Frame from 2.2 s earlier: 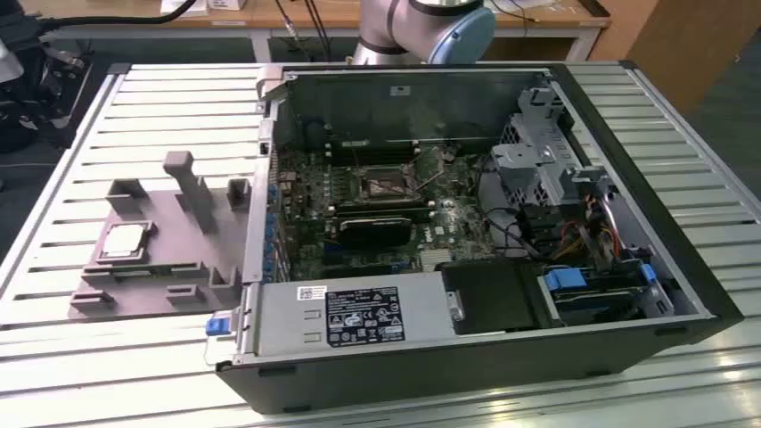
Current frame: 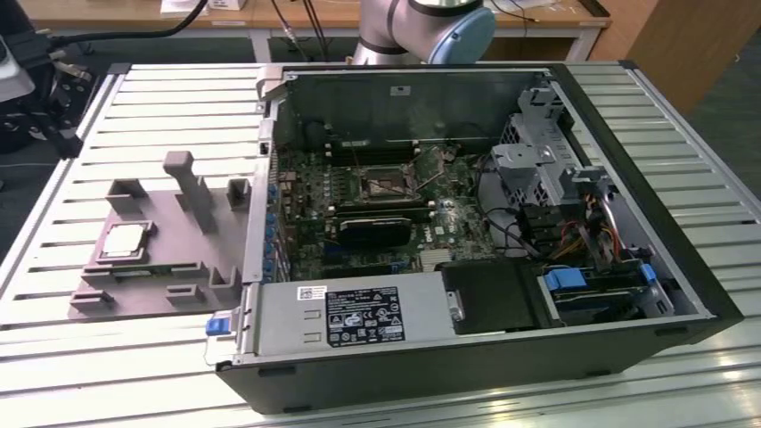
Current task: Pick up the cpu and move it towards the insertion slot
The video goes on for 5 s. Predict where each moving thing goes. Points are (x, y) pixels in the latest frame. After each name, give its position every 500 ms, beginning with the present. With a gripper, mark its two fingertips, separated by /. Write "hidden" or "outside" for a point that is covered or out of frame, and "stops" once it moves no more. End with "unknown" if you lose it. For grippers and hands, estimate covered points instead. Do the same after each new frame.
gripper: (81, 159)/(81, 159) (86, 165)/(85, 165) (90, 171)/(90, 171) (93, 176)/(93, 176) (97, 181)/(97, 181) (99, 187)/(99, 187) (102, 192)/(102, 192) (105, 197)/(104, 197) (106, 202)/(106, 202) (107, 207)/(107, 207) (109, 211)/(109, 211)

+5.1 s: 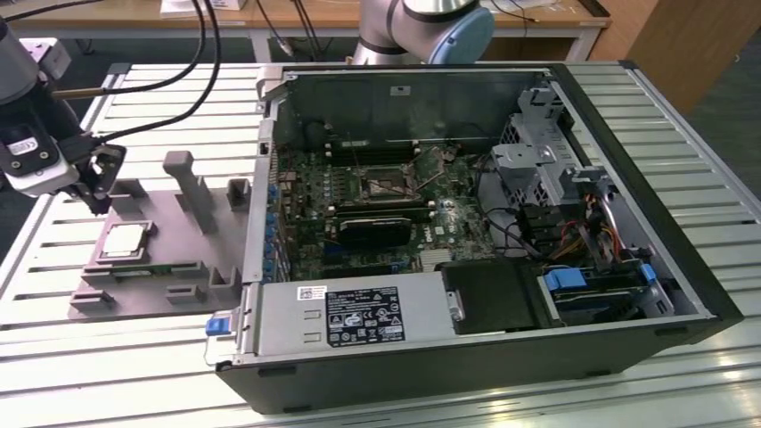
gripper: (109, 212)/(109, 212) (111, 216)/(111, 216) (114, 221)/(113, 221) (116, 225)/(116, 225) (119, 229)/(119, 229) (122, 233)/(122, 233) (124, 237)/(124, 237) (125, 237)/(124, 237) (126, 238)/(123, 238) (133, 237)/(116, 238) (141, 237)/(107, 237)

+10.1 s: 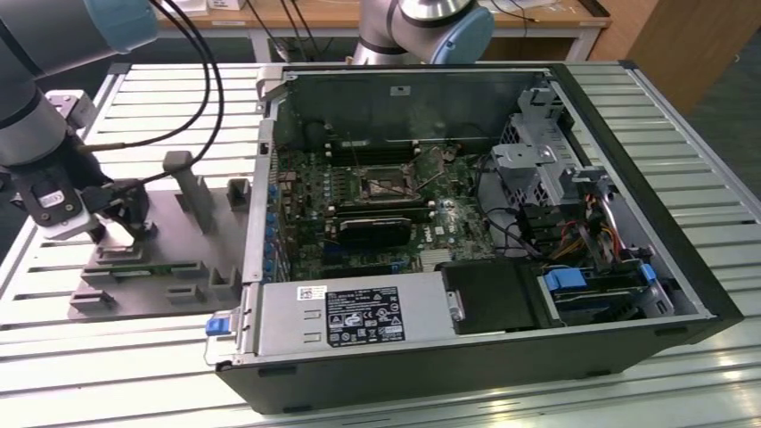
square silver CPU: (119, 235) (114, 232) (110, 227) (106, 222) (101, 218) (95, 211) (89, 204) (83, 195) (76, 185) (69, 174) (59, 164)
gripper: (143, 238)/(109, 239) (140, 234)/(106, 235) (137, 230)/(102, 231) (134, 226)/(98, 227) (131, 221)/(95, 222) (127, 215)/(90, 216) (122, 207)/(83, 208) (116, 199)/(77, 200) (110, 189)/(69, 191) (103, 180)/(62, 181) (97, 170)/(54, 172)

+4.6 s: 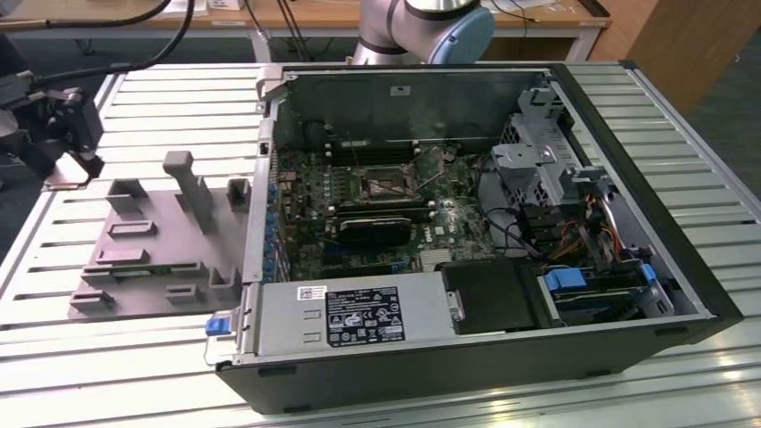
square silver CPU: (68, 172) (58, 162) (50, 153) (42, 142) (37, 136) (38, 136) (42, 136) (49, 136) (58, 135) (69, 135) (83, 134)
gripper: (102, 178)/(60, 180) (95, 168)/(52, 170) (89, 159)/(45, 160) (82, 149)/(37, 151) (78, 143)/(32, 145) (78, 143)/(32, 145) (81, 142)/(35, 145) (89, 142)/(43, 144) (98, 142)/(53, 144) (109, 142)/(63, 144) (120, 141)/(74, 143)

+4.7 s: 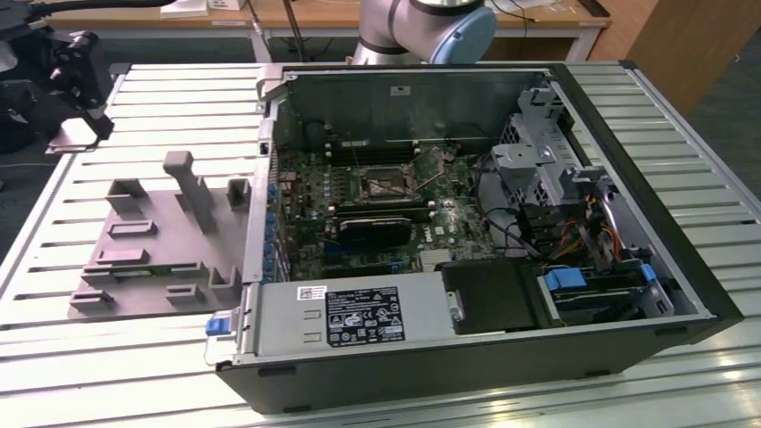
square silver CPU: (74, 134) (89, 134) (105, 133) (121, 132) (140, 131) (161, 131) (182, 130) (204, 129) (226, 128) (248, 127) (270, 126)
gripper: (113, 142)/(67, 144) (126, 141)/(80, 143) (142, 141)/(97, 143) (160, 140)/(115, 142) (178, 139)/(133, 141) (198, 139)/(154, 141) (219, 138)/(175, 140) (242, 137)/(198, 139) (264, 137)/(221, 139) (287, 136)/(244, 138) (308, 135)/(266, 137)

